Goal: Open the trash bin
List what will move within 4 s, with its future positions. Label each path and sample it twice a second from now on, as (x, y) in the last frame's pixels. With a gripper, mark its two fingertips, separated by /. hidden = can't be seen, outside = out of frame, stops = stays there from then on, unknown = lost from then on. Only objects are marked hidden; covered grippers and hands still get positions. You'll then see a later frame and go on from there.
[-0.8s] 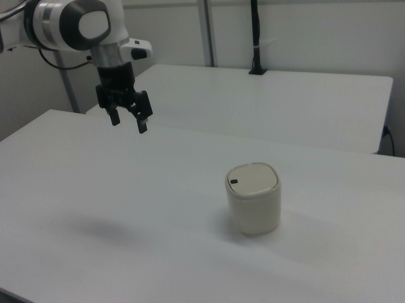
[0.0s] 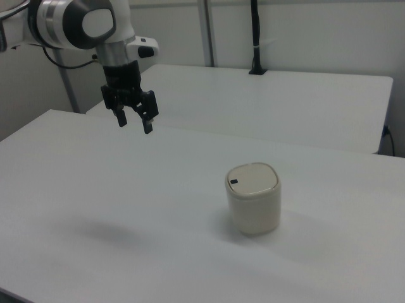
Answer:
cream trash bin lid: (254, 178) (254, 178) (254, 178) (254, 178) (255, 176) (259, 170) (264, 163) (267, 158) (267, 158)
gripper: (150, 132)/(125, 125) (156, 130)/(155, 129) (215, 147)/(215, 147) (242, 167)/(242, 167) (244, 177)/(244, 177) (244, 180)/(243, 180) (239, 161)/(239, 161) (181, 139)/(168, 133) (146, 129)/(120, 121)

